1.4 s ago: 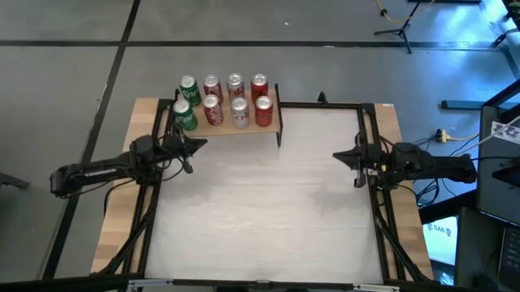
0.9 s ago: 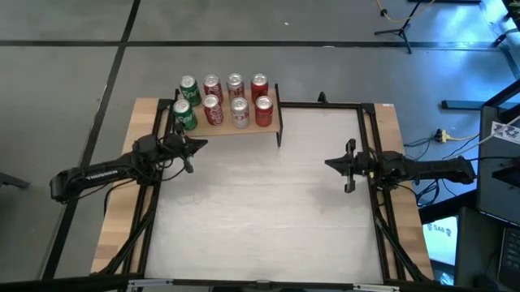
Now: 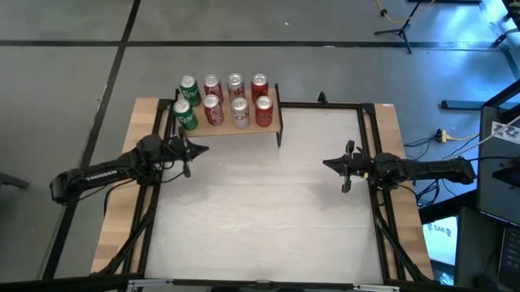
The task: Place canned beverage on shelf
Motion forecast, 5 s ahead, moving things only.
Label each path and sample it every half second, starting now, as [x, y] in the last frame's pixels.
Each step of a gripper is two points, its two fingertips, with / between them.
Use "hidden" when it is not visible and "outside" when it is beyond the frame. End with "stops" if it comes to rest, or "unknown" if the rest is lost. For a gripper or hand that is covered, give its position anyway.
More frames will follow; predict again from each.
robot's left gripper: [210, 151]/[210, 151] [211, 162]/[211, 162] [212, 166]/[212, 166] [212, 168]/[212, 168] [207, 160]/[207, 160] [207, 155]/[207, 155] stops

